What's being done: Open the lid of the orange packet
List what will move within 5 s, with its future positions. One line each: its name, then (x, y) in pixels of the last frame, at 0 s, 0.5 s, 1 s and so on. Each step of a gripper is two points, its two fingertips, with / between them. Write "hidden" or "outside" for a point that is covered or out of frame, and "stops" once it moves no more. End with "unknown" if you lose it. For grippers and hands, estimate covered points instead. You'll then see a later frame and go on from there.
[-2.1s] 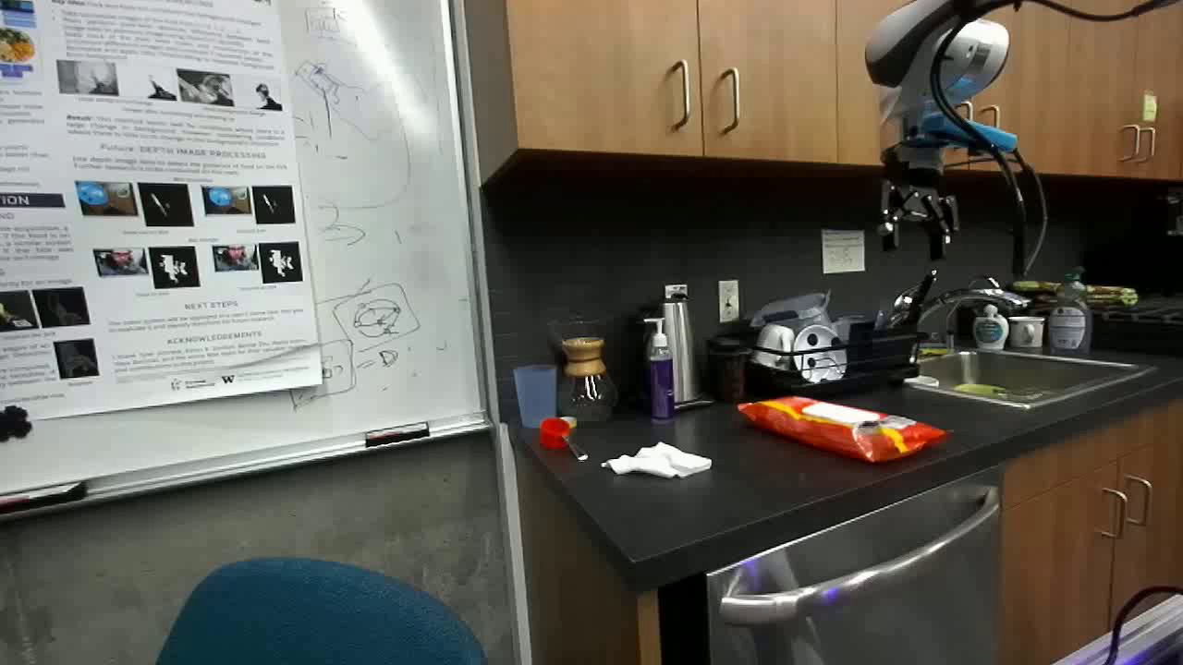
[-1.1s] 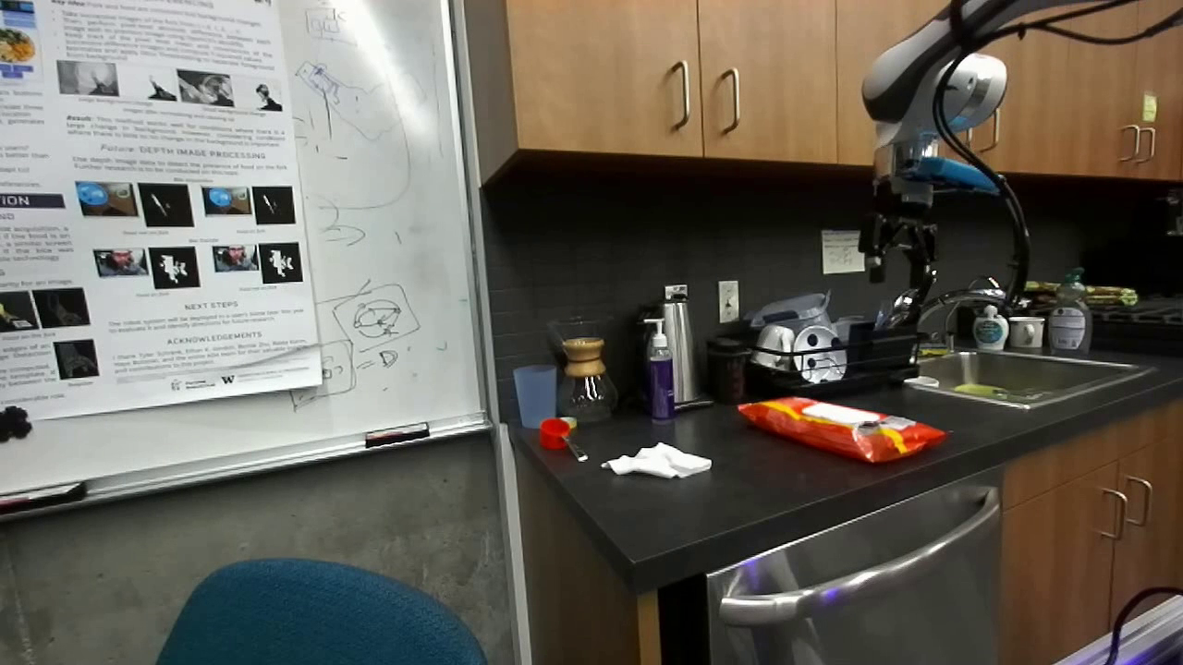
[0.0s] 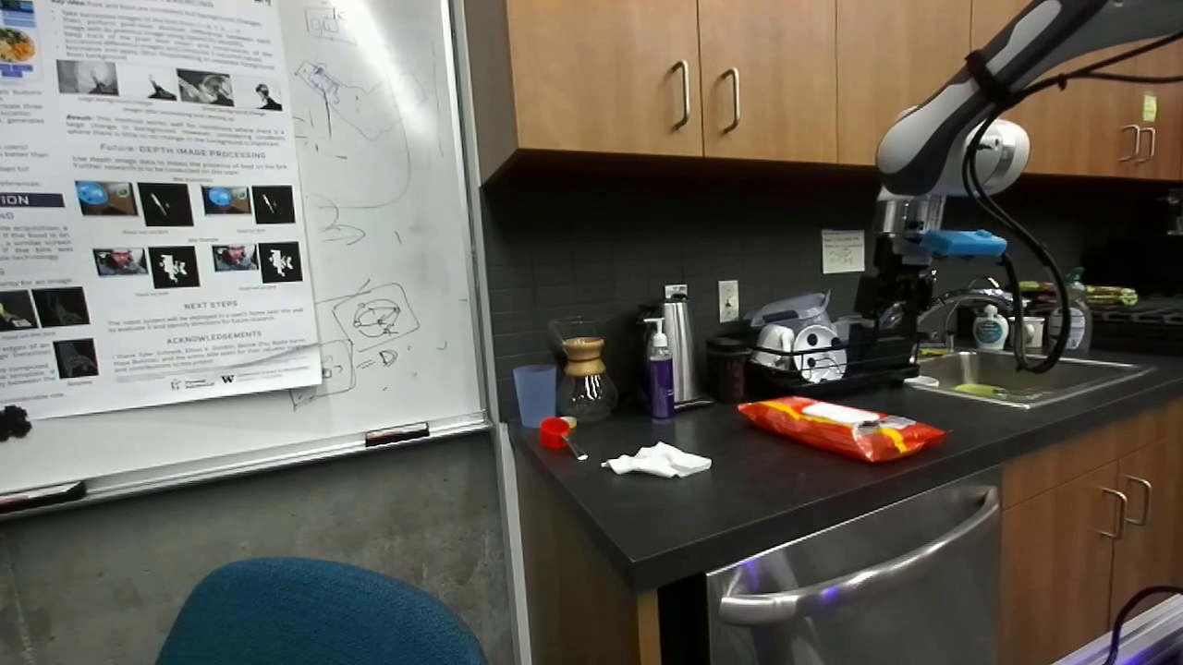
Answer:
gripper: (904, 339)/(870, 343) (877, 361)/(848, 371) (861, 373)/(836, 391) (862, 383)/(838, 405) (857, 389)/(832, 413) (853, 394)/(829, 419) (846, 393)/(822, 419) (847, 392)/(824, 418) (843, 398)/(826, 417) (836, 405)/(830, 412) (833, 404)/(829, 409)

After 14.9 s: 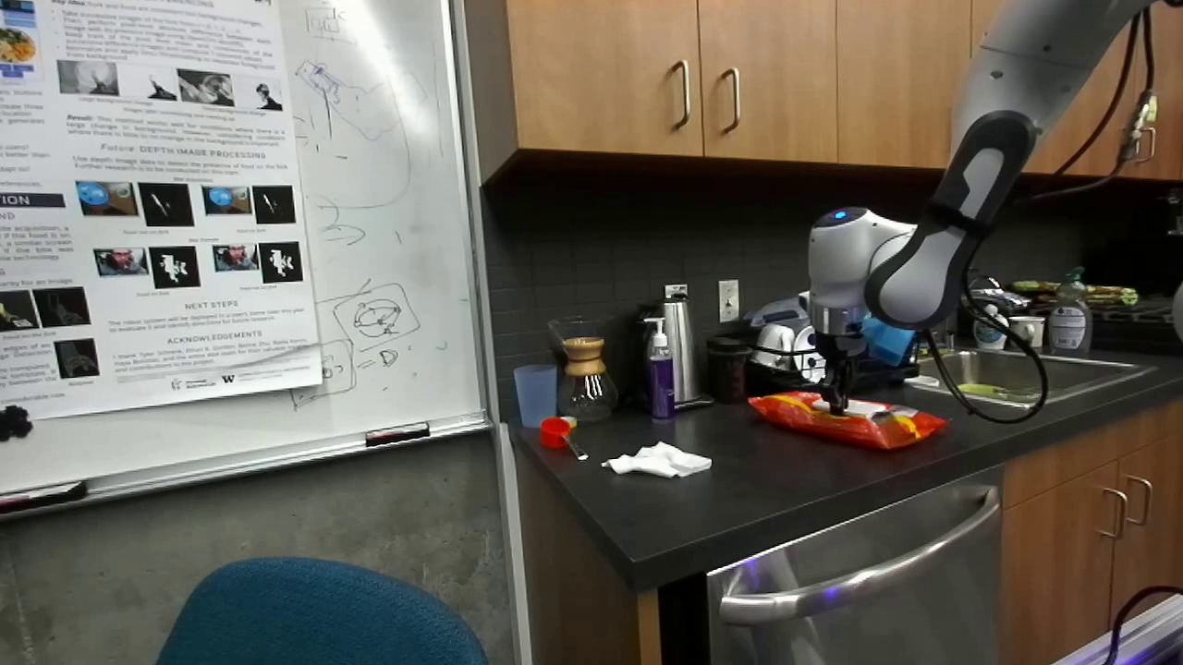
gripper: (840, 406)/(836, 413) (837, 407)/(835, 410) (837, 407)/(835, 410) (837, 406)/(835, 409) (838, 402)/(836, 404) (838, 392)/(836, 394) (840, 381)/(839, 383) (849, 383)/(842, 389) (850, 380)/(837, 394) (851, 390)/(839, 402) (848, 399)/(840, 408)

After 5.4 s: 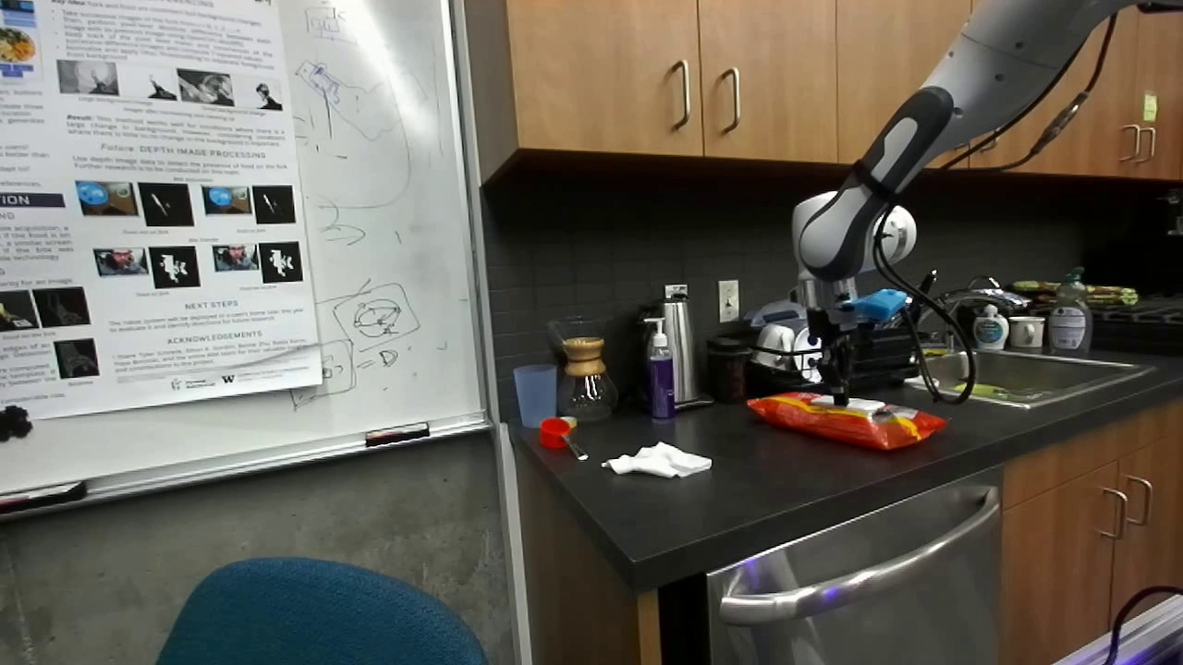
gripper: (842, 404)/(841, 405) (843, 404)/(840, 407) (842, 410)/(840, 412) (835, 406)/(829, 414) (832, 401)/(819, 420) (832, 402)/(818, 419) (831, 399)/(818, 414) (836, 393)/(823, 407) (841, 394)/(828, 407) (845, 394)/(832, 408) (854, 399)/(843, 410)

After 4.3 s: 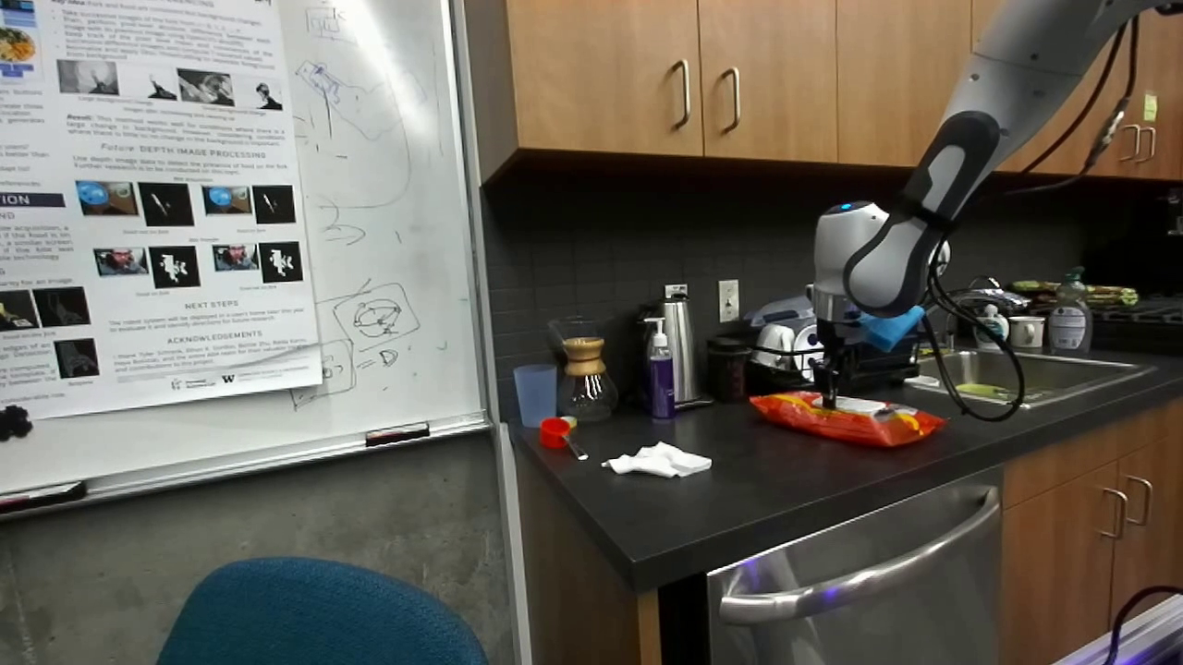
gripper: (842, 394)/(829, 407) (853, 397)/(839, 410) (851, 402)/(847, 406) (849, 398)/(847, 399) (849, 394)/(848, 395) (849, 384)/(849, 386) (848, 372)/(847, 373) (839, 365)/(838, 366) (838, 364)/(837, 365) (838, 380)/(837, 381) (841, 381)/(839, 383)

